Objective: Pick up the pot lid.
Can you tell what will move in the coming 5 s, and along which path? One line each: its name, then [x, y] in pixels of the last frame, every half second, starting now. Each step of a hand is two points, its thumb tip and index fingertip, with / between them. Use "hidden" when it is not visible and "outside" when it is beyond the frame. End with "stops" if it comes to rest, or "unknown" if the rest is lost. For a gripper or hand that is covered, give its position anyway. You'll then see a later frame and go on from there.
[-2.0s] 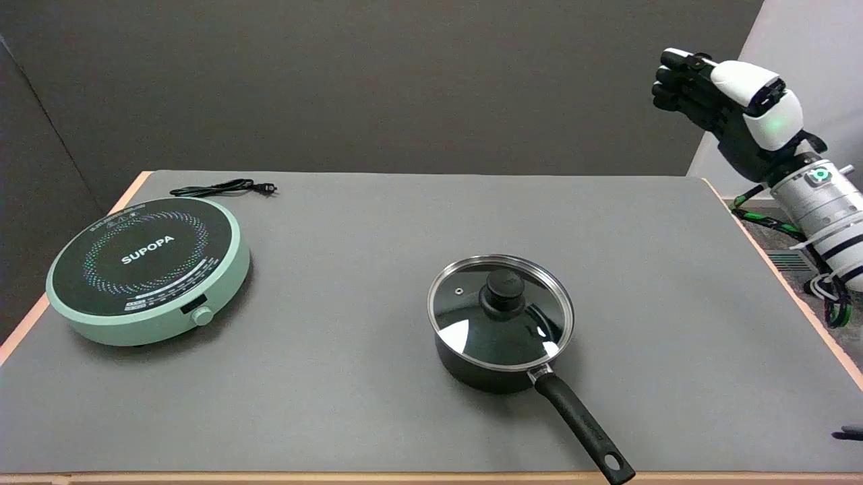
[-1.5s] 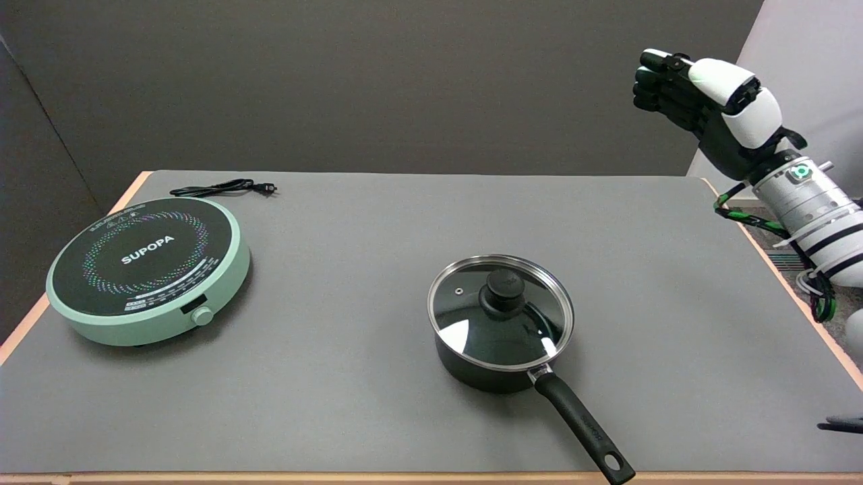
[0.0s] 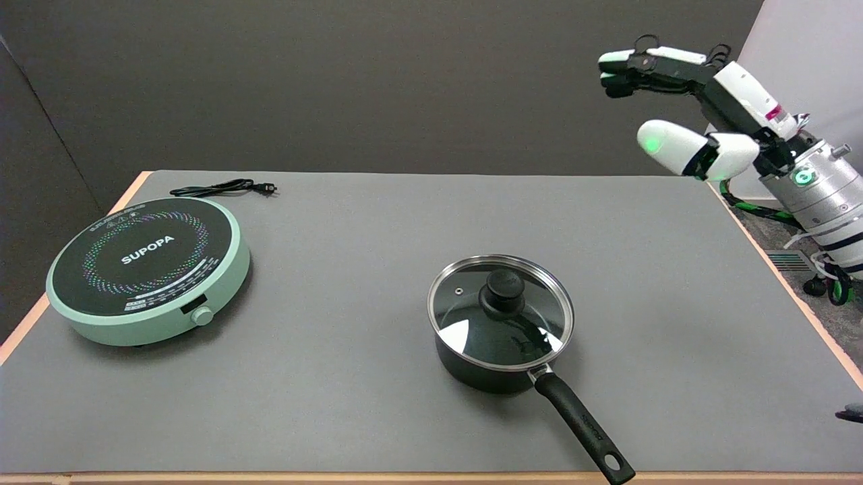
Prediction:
white five-fingered robot hand: [641, 135]/[600, 62] [601, 181]/[554, 113] [577, 221]/[528, 155] [573, 247]/[521, 187] [560, 266]/[504, 211] [547, 284]/[487, 235] [533, 304]/[469, 259] [520, 318]/[457, 279] [514, 318]/[455, 288] [512, 313]/[457, 284] [519, 306]/[468, 282]

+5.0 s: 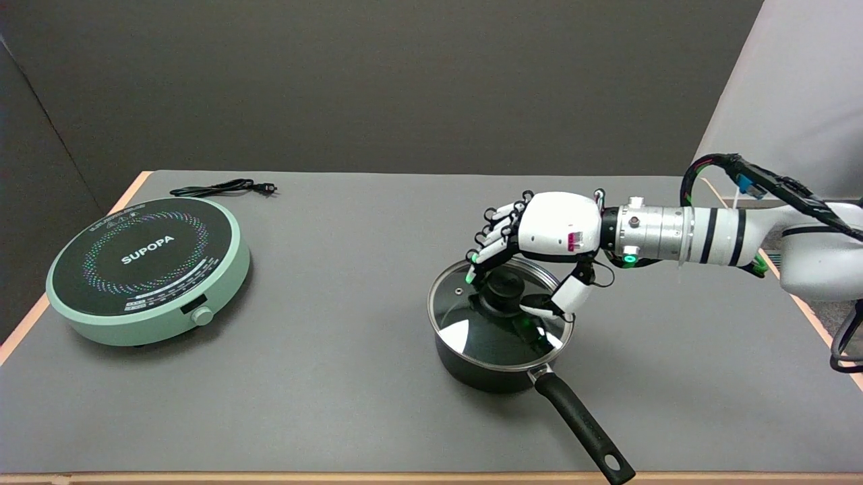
glass pot lid with black knob: [500, 310] [500, 310] [500, 310] [500, 310] [500, 310] [499, 309] [495, 306] [491, 299] [486, 290] [491, 261] [526, 192]
white five-fingered robot hand: [519, 306]/[468, 282] [522, 307]/[473, 284] [517, 306]/[471, 285] [514, 308]/[471, 287] [513, 311]/[471, 291] [512, 313]/[471, 288] [511, 313]/[471, 279] [511, 306]/[469, 270] [511, 295]/[467, 263] [516, 264]/[473, 234] [550, 197]/[510, 165]

